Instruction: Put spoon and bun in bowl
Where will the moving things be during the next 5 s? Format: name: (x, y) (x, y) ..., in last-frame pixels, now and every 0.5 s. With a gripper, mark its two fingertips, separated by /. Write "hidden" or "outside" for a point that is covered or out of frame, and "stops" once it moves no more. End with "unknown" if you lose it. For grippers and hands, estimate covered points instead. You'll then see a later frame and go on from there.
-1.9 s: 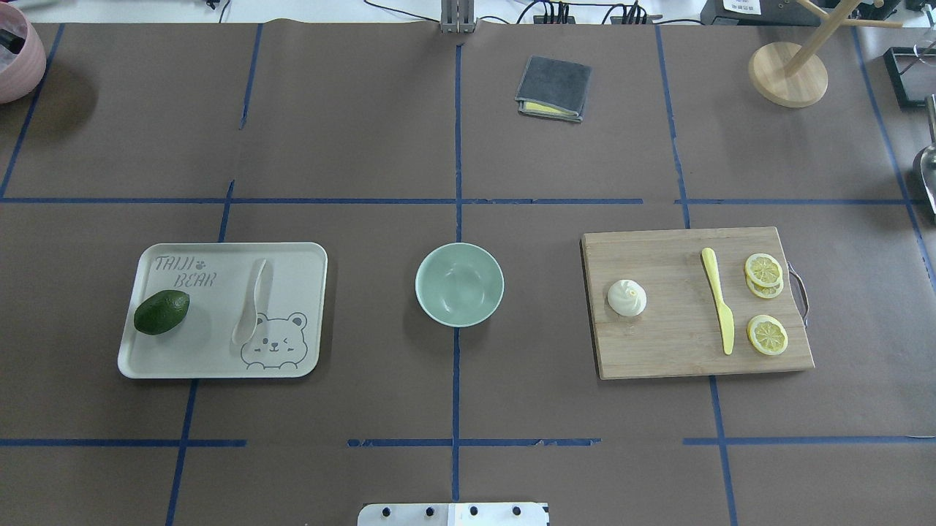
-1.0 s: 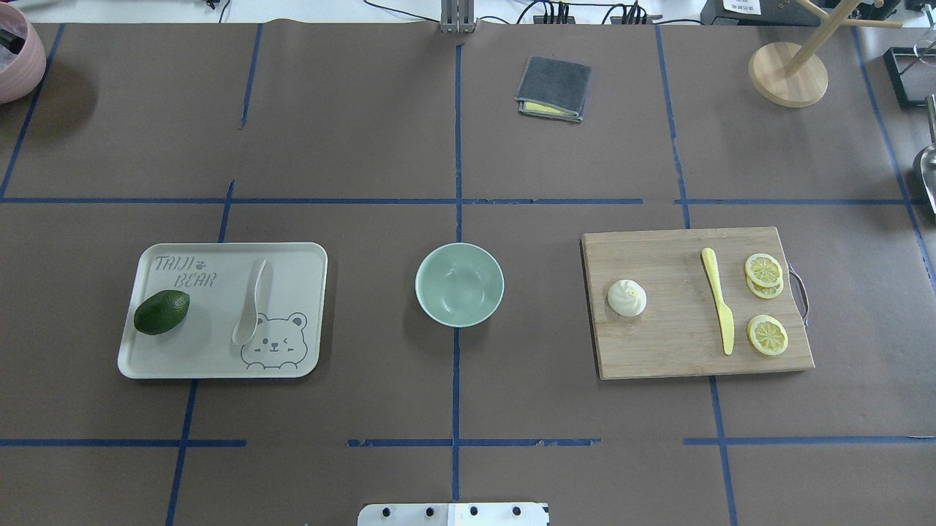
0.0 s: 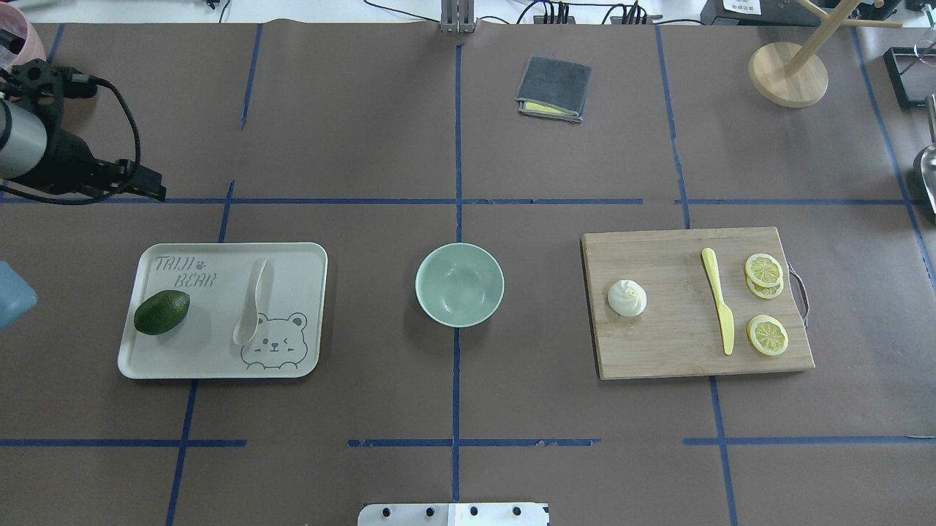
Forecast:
white ceramic spoon: (252, 304) (252, 304) (252, 304) (252, 304) (252, 304) (250, 305) (249, 302) (253, 284) (304, 255) (360, 242) (395, 242)
robot's left gripper: (104, 192)/(162, 195) (185, 240)/(241, 237) (219, 265)/(270, 261) (229, 274)/(271, 271) (236, 282)/(273, 281) (242, 285)/(269, 283) (250, 283)/(260, 283) (239, 268)/(249, 268) (295, 230)/(305, 227) (347, 216)/(356, 211) (380, 219)/(388, 213)
robot's right gripper: outside outside outside outside (878, 145)/(935, 157) (852, 143)/(908, 156) (834, 142)/(890, 155) (782, 152)/(836, 167) (700, 194)/(753, 207) (632, 245)/(684, 253) (609, 277)/(661, 282)

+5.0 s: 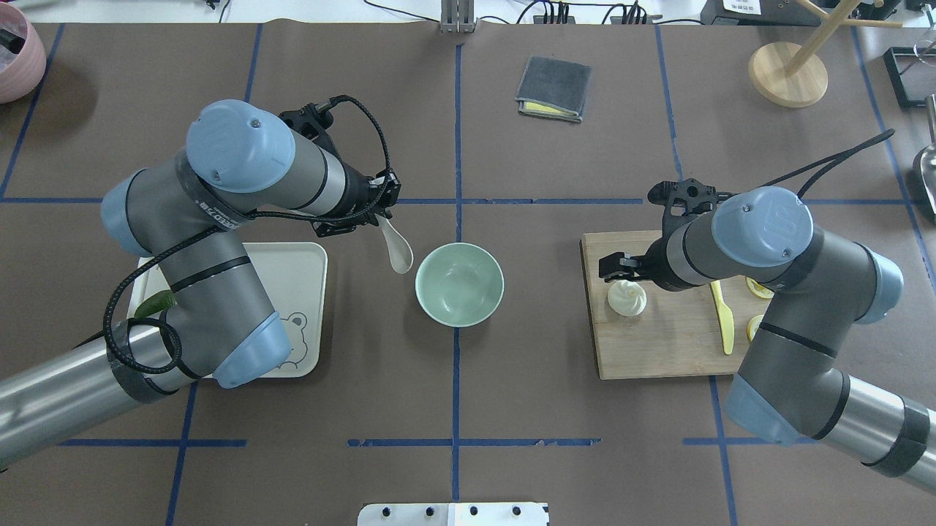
white ceramic spoon: (393, 241) (412, 247) (425, 258) (444, 269) stops
white steamed bun: (626, 298) (626, 298) (626, 298) (627, 299) (624, 289) (576, 272) (509, 271) (459, 288) (463, 297) (456, 301) (457, 301)
robot's left gripper: (377, 218)/(386, 213) (396, 224)/(405, 218) (406, 230)/(414, 224) (430, 249)/(438, 243) (432, 256)/(451, 242) (375, 241)/(427, 215) (277, 190)/(337, 177) (188, 154)/(252, 153) (103, 125)/(169, 137) outside/(24, 121) outside
robot's right gripper: (609, 275)/(662, 280) (605, 288)/(658, 292) (606, 296)/(656, 299) (621, 299)/(636, 299) (620, 292)/(628, 293) (581, 264)/(588, 265) (489, 267)/(495, 268) (452, 280)/(468, 284) (432, 276)/(483, 286) (428, 275)/(484, 286) (453, 258)/(511, 270)

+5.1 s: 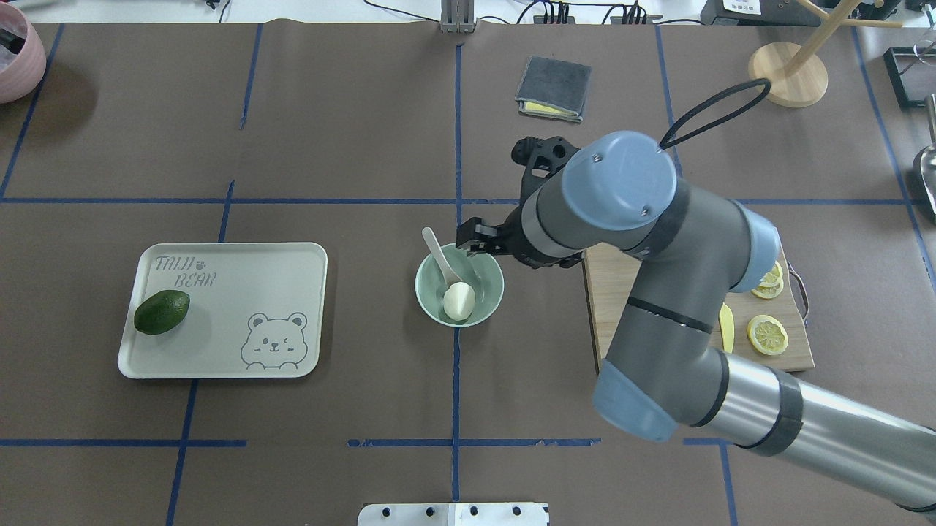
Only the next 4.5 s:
robot's right gripper: (471, 251)/(530, 261) (606, 191)/(666, 193) (787, 149)/(844, 142) outside outside outside stops

